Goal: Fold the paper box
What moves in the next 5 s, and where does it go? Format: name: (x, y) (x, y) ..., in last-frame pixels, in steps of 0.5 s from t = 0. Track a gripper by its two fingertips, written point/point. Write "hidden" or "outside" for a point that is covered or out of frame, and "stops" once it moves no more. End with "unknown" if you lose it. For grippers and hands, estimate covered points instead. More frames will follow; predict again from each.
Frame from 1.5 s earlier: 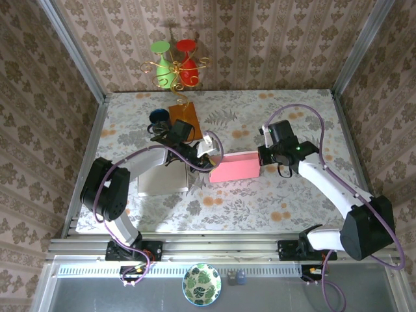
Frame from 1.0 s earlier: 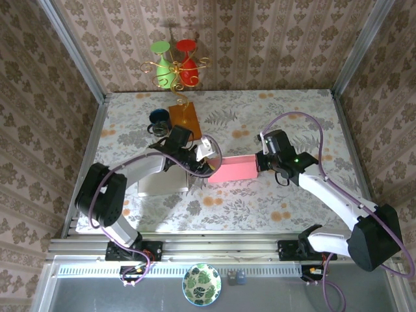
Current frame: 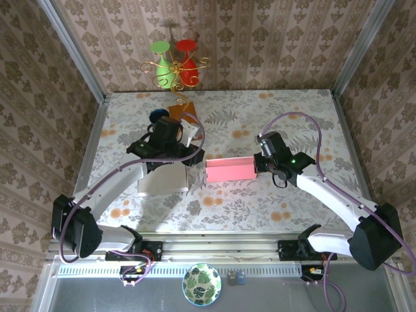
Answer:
robot's left gripper: (199, 152)/(204, 154) (201, 161)/(207, 164) (203, 161)/(208, 163) (205, 160)/(207, 161) (203, 159)/(208, 161) (204, 159)/(207, 161) (204, 160)/(207, 162) (204, 161)/(205, 161) stops

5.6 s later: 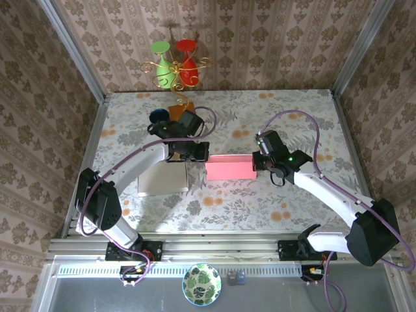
robot's left gripper: (206, 159)/(206, 159) (206, 161)/(206, 161) (207, 163)/(207, 163) (207, 163)/(207, 163) (207, 163)/(207, 163) (199, 157)/(207, 157) (201, 159)/(209, 157) (202, 165)/(209, 163) (200, 160)/(208, 158) (203, 163)/(210, 161) (208, 180)/(214, 180)
robot's right gripper: (259, 157)/(259, 157) (259, 157)/(259, 157) (258, 157)/(270, 163) (259, 152)/(261, 166) (259, 157)/(260, 165) (259, 158)/(260, 165) (259, 158)/(260, 165) (259, 159)/(260, 165) (259, 159)/(260, 165) (259, 160)/(260, 165) (261, 174)/(264, 179)

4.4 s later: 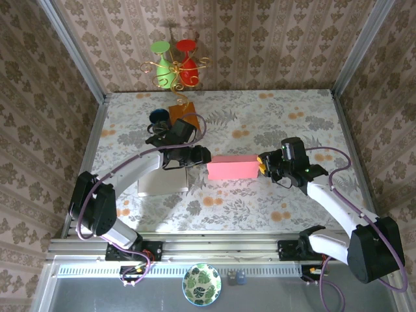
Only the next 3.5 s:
pink paper box: (233, 167) (236, 171) (239, 175) stops
robot's left gripper: (202, 162)/(209, 161) (206, 172)/(213, 171) (205, 185)/(213, 185) (164, 151)/(186, 146) (116, 168)/(142, 163) (122, 164)/(145, 163) (128, 156)/(151, 156) (122, 148)/(144, 146)
robot's right gripper: (259, 159)/(260, 165) (261, 167)/(263, 172) (264, 189)/(271, 196) (286, 154)/(308, 166) (289, 172)/(314, 175) (283, 151)/(306, 152) (280, 147)/(303, 148) (282, 142)/(305, 144)

